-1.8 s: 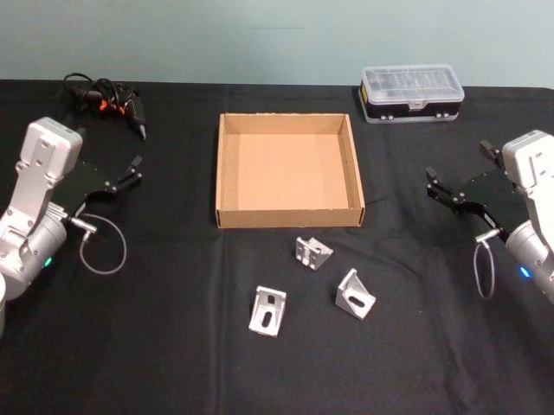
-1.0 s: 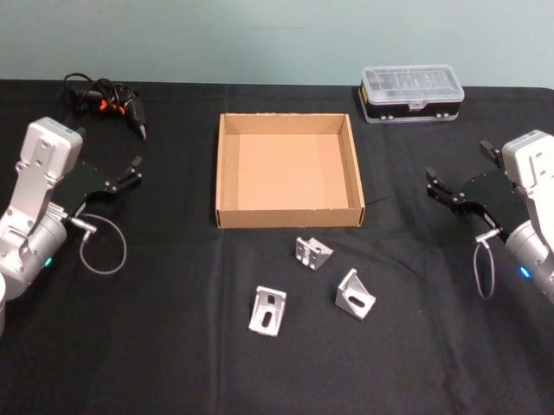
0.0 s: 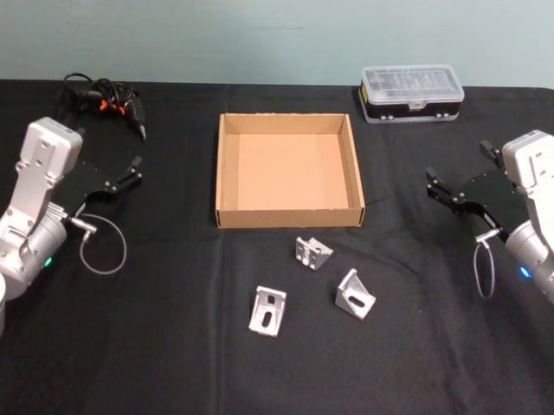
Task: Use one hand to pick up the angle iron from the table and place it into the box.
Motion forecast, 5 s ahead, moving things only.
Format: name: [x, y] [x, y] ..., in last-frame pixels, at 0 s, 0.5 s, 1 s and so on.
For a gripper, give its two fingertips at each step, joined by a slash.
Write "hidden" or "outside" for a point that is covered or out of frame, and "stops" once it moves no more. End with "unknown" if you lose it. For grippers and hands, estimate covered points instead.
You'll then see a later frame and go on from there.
robot's right gripper: [431, 173]/[482, 146] [429, 174]/[480, 147] [434, 169]/[486, 141] [420, 196]/[467, 159] [399, 258]/[440, 213] [364, 321]/[396, 273] [347, 324]/[379, 277] [345, 306]/[379, 263] [338, 306]/[372, 266] [328, 305]/[362, 265] [322, 303]/[355, 264]

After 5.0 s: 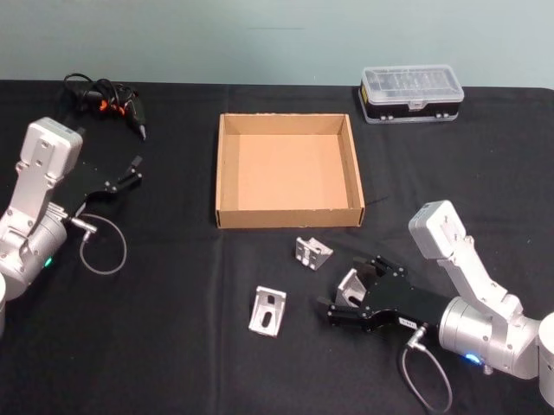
silver angle bracket: [354, 296] [354, 294] [354, 290] [378, 252] [425, 196] [421, 196] [380, 184] [348, 171] [329, 161] [323, 169] [323, 177]
robot's right gripper: [322, 303]/[355, 264] [326, 299]/[351, 270] [332, 292]/[347, 274] [347, 258]/[365, 241] [397, 195]/[420, 179] [394, 194]/[417, 178] [353, 185]/[373, 171] [326, 169]/[346, 155] [306, 162]/[325, 148] [302, 172]/[320, 159] [306, 174]/[326, 160]

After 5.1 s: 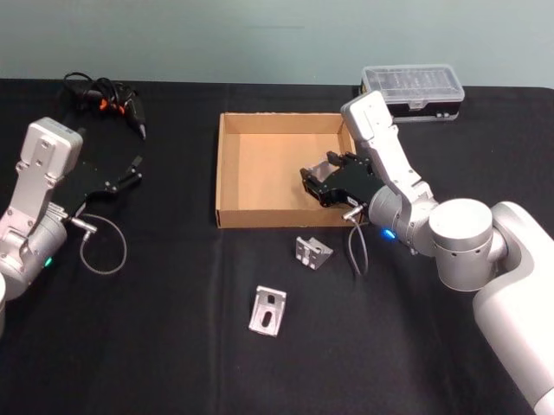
robot's right gripper: [305, 174]/[327, 159] [299, 174]/[340, 148] [311, 166]/[354, 139] [338, 175]/[384, 144] [321, 226]/[362, 184] [300, 276]/[337, 233] [299, 272]/[338, 235] [299, 270]/[337, 235] [293, 266]/[330, 230] [288, 266]/[325, 230] [292, 260]/[316, 237]

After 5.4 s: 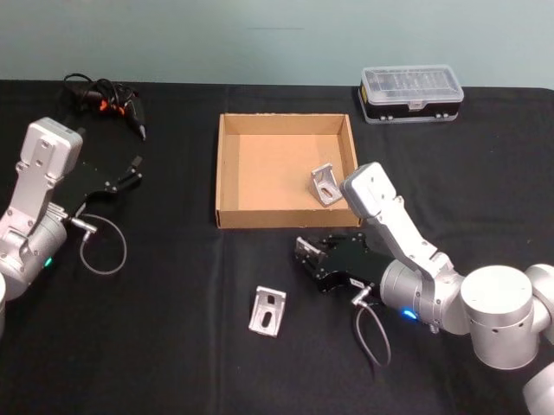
small silver angle bracket: [310, 252] [313, 248] [323, 223] [343, 209] [334, 189] [312, 182] [291, 175] [279, 171] [281, 174] [284, 176] [282, 179]
robot's right gripper: [299, 254]/[309, 244] [304, 251]/[308, 248] [313, 226]/[317, 222] [334, 213]/[338, 209] [324, 193]/[329, 189] [293, 165]/[298, 161] [272, 167]/[276, 164] [268, 176]/[273, 173] [273, 178]/[278, 175] stops

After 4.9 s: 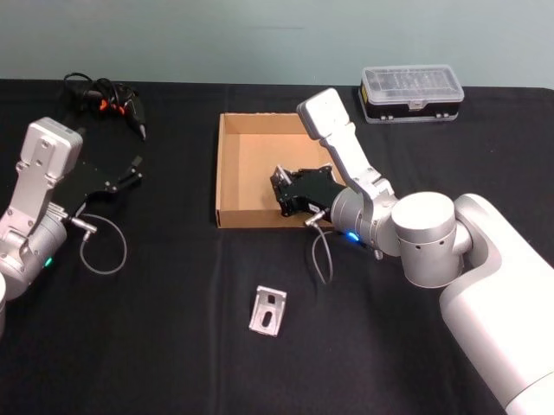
robot's right gripper: [274, 182]/[281, 177] [264, 183]/[287, 167] [259, 183]/[300, 155] [279, 168]/[322, 137] [296, 191]/[339, 152] [273, 262]/[306, 210] [268, 306]/[294, 254] [267, 305]/[294, 257] [264, 314]/[290, 265] [259, 316]/[285, 269] [257, 315]/[277, 277]

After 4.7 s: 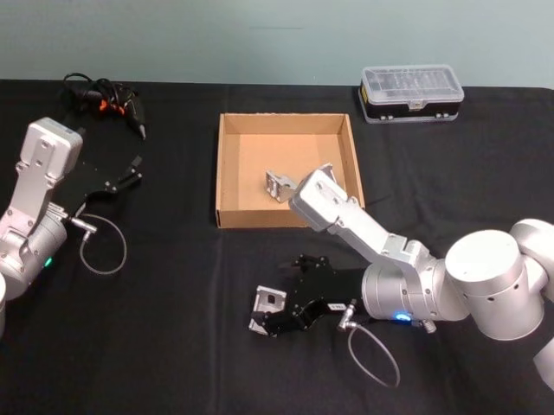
silver angle bracket: [267, 311] [267, 312] [266, 314] [266, 294] [301, 223] [331, 197] [348, 177] [337, 150] [312, 136] [302, 133] [301, 138]
robot's right gripper: [257, 319]/[283, 271] [259, 311]/[275, 281] [264, 300]/[268, 292] [264, 288]/[267, 283] [298, 207]/[302, 202] [342, 181]/[346, 176] [361, 161]/[366, 157] [343, 136]/[347, 133] [314, 123]/[319, 120] [307, 118]/[312, 115] [306, 129]/[310, 127]

